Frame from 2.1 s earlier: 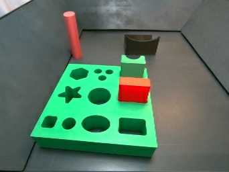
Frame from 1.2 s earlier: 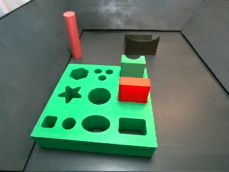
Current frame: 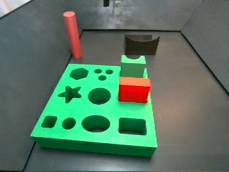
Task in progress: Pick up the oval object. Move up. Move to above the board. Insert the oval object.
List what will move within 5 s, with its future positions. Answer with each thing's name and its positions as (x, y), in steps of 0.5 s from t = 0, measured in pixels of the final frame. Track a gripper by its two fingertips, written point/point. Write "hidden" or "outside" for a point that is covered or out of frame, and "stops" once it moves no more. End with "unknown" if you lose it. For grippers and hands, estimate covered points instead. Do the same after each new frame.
red oval peg: (73, 35) (73, 35) (73, 35) (73, 35) (73, 35) (73, 35) (73, 36) (74, 36) (73, 33) (72, 24) (73, 15)
gripper: (116, 14)/(107, 8) (101, 20)/(97, 11) (90, 24)/(91, 15) (87, 29)/(87, 20) (81, 28)/(80, 19) (74, 29)/(74, 19) (73, 30)/(73, 25) (74, 29)/(74, 25) (73, 27)/(73, 22) (72, 18)/(72, 13) (73, 8)/(74, 3)

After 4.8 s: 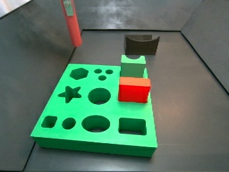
red oval peg: (72, 20) (74, 9) (74, 0) (81, 0) (88, 0) (96, 0) (106, 0) (106, 0) (105, 3) (98, 19) (90, 41)
gripper: (72, 13)/(72, 8) (74, 1)/outside outside outside outside outside outside outside outside outside (103, 20)/(75, 23)

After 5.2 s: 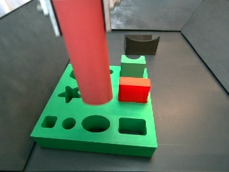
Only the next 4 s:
red oval peg: (87, 51) (83, 68) (82, 75) (80, 82) (83, 84) (85, 87) (85, 89) (79, 89) (77, 90)
green board with shaped holes: (99, 107) (99, 107) (99, 107) (99, 107) (98, 107) (98, 107) (96, 105) (93, 102) (92, 101)
red rectangular block: (134, 90) (134, 90) (134, 90) (134, 90) (134, 90) (133, 91) (131, 90) (127, 86) (126, 84)
green arch block: (133, 67) (133, 67) (133, 67) (133, 67) (132, 67) (132, 67) (131, 67) (126, 64) (122, 62)
gripper: (101, 31)/(74, 34) (95, 50)/(69, 53) (90, 61)/(64, 63) (93, 64)/(67, 66) (91, 67)/(66, 68) (101, 71)/(77, 72) (96, 75)/(74, 75) (87, 82)/(63, 83) (95, 87)/(72, 88)

